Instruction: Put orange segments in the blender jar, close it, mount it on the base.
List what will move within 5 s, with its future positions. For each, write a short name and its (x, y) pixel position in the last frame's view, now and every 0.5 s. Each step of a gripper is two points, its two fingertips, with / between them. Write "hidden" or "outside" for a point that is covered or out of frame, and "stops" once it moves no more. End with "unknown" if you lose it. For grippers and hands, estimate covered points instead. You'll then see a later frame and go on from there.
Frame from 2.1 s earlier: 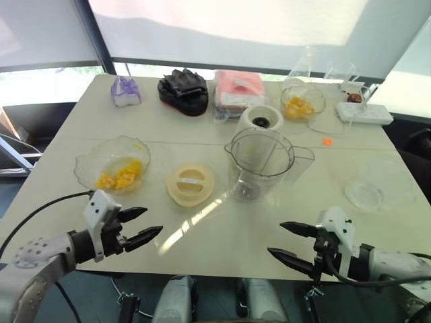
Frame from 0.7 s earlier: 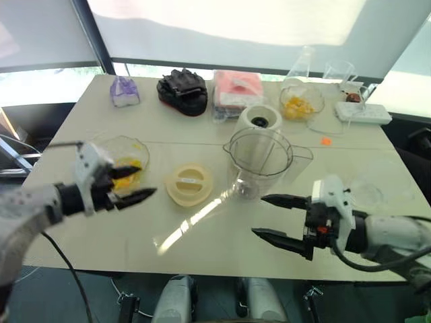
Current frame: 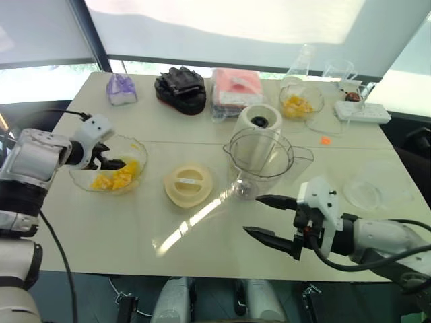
orange segments: (127, 174) (127, 174) (127, 174) (127, 174) (129, 170) (132, 166) stops
left gripper: (110, 149)/(126, 164) (112, 154)/(119, 174) (121, 163)/(125, 180) (122, 168)/(127, 185) (123, 155)/(127, 166) (124, 143)/(127, 147) (112, 140)/(115, 144) (107, 136)/(111, 142) (111, 143)/(118, 159) (136, 154)/(141, 170) (137, 161)/(141, 170)
right gripper: (255, 199)/(243, 227) (252, 198)/(238, 225) (253, 198)/(237, 225) (253, 199)/(238, 227) (254, 195)/(238, 223) (254, 192)/(238, 218) (254, 191)/(238, 216) (254, 195)/(238, 218) (246, 196)/(229, 219) (238, 196)/(219, 220) (237, 194)/(218, 218)

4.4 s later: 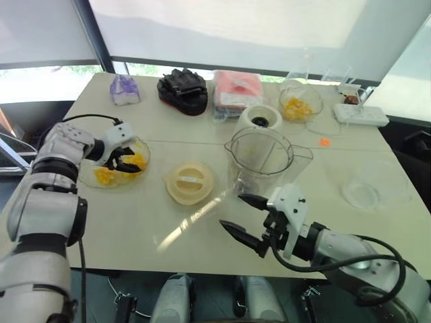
orange segments: (133, 166) (135, 166) (136, 167) (133, 166) (133, 166) (133, 166) (133, 166) (134, 166) (133, 165) (127, 161) (172, 120)
left gripper: (135, 153)/(141, 170) (137, 160)/(141, 170) (137, 166)/(140, 170) (118, 157)/(121, 161) (114, 152)/(118, 158) (132, 175)/(136, 178) (138, 167)/(141, 170) (141, 163)/(142, 167) (137, 160)/(136, 170) (130, 154)/(127, 160) (178, 116)/(179, 122)
right gripper: (238, 196)/(220, 220) (237, 194)/(218, 218) (236, 193)/(216, 216) (235, 193)/(216, 217) (234, 194)/(215, 218) (230, 198)/(212, 221) (230, 200)/(212, 223) (230, 200)/(211, 223) (228, 201)/(210, 225) (231, 201)/(213, 224) (260, 192)/(240, 212)

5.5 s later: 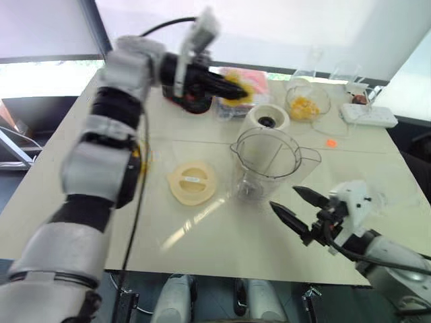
orange segments: (237, 91) (256, 146) (244, 188) (241, 188) stops
clear plastic measuring jug: (375, 186) (375, 186) (375, 186) (374, 185) (370, 180) (370, 180) (369, 178) (369, 175) (361, 171) stops
left gripper: (244, 90)/(247, 96) (265, 133)/(267, 144) (264, 120)/(265, 145) (231, 112)/(241, 134) (236, 159)/(243, 191) (233, 158)/(242, 188) (233, 156)/(243, 186) stops
right gripper: (292, 186)/(269, 201) (313, 197)/(287, 209) (326, 194)/(298, 203) (391, 199)/(357, 199) (430, 201)/(399, 201) (424, 194)/(393, 200) (414, 184)/(387, 190) (406, 179)/(389, 183) (389, 178)/(381, 181) (400, 178)/(391, 181) (401, 175)/(393, 177)

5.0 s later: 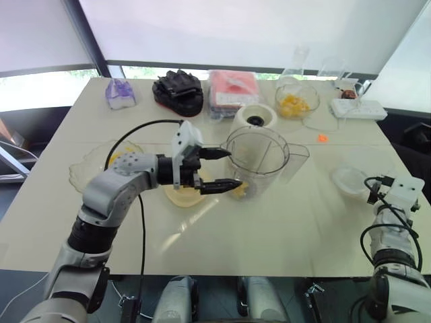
clear plastic measuring jug: (364, 171) (369, 172) (378, 137) (338, 93) (305, 101) (289, 111) (286, 114) (288, 113) (315, 95) (342, 78) (392, 110)
left gripper: (232, 153)/(242, 182) (232, 153)/(243, 182) (203, 137)/(215, 164) (192, 134)/(205, 158) (194, 134)/(206, 159) (197, 134)/(209, 159) (198, 134)/(210, 159) (199, 134)/(211, 159) (204, 132)/(215, 159) (208, 131)/(220, 158) (215, 126)/(227, 154)
right gripper: (401, 175)/(393, 177) (395, 174)/(388, 175) (418, 138)/(410, 139) (377, 84)/(370, 87) (337, 77)/(331, 83) (316, 78)/(311, 85) (308, 75)/(305, 82) (309, 72)/(306, 80) (344, 74)/(340, 80) (380, 75)/(374, 79) (419, 112)/(414, 115)

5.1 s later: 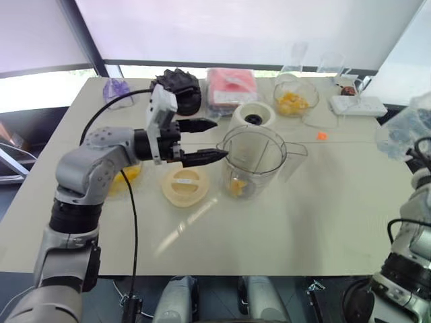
clear plastic measuring jug: (409, 128) (387, 172) (375, 183) (374, 182) (375, 183) (378, 186) stops
beige blender lid: (187, 185) (187, 185) (187, 185) (187, 185) (188, 185) (191, 184) (191, 184) (191, 184) (192, 184) (192, 185) (194, 172)
left gripper: (218, 124)/(229, 153) (209, 143)/(221, 172) (203, 157)/(214, 185) (202, 156)/(214, 183) (191, 152)/(201, 177) (177, 144)/(182, 169) (191, 159)/(188, 184) (195, 170)/(193, 186) (195, 175)/(194, 186) (196, 174)/(195, 190) (199, 164)/(199, 173)
right gripper: (430, 128)/(426, 131) (415, 174)/(407, 176) (406, 183)/(394, 186) (420, 193)/(393, 196) (426, 209)/(392, 208) (413, 220)/(365, 218) (347, 202)/(314, 214) (323, 195)/(292, 207) (320, 194)/(287, 205) (320, 192)/(287, 202) (322, 190)/(290, 201)

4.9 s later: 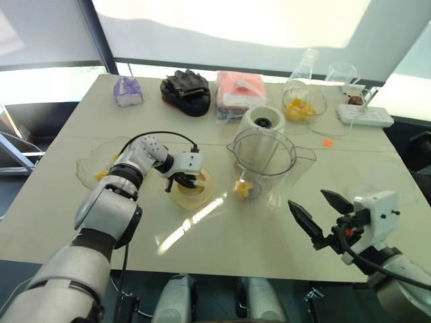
orange segments: (243, 189) (243, 189) (243, 189) (244, 189) (246, 188) (246, 188) (246, 188) (249, 185) (250, 184) (252, 187) (252, 188)
beige blender lid: (192, 187) (200, 132) (235, 95) (275, 130) (266, 144) (266, 147) (267, 149) (265, 148) (266, 148) (269, 151) (271, 153)
left gripper: (197, 179)/(196, 188) (205, 121)/(207, 133) (239, 81)/(240, 96) (280, 119)/(278, 134) (272, 136)/(270, 148) (273, 138)/(270, 151) (273, 141)/(271, 153) (270, 138)/(269, 150) (270, 139)/(269, 150) (275, 141)/(273, 153) (276, 143)/(275, 154)
right gripper: (321, 190)/(288, 200) (325, 192)/(293, 202) (331, 187)/(298, 195) (331, 168)/(298, 176) (327, 169)/(294, 174) (321, 167)/(290, 174) (315, 166)/(286, 174) (302, 154)/(286, 167) (300, 155)/(289, 165) (305, 164)/(294, 169) (307, 169)/(295, 173)

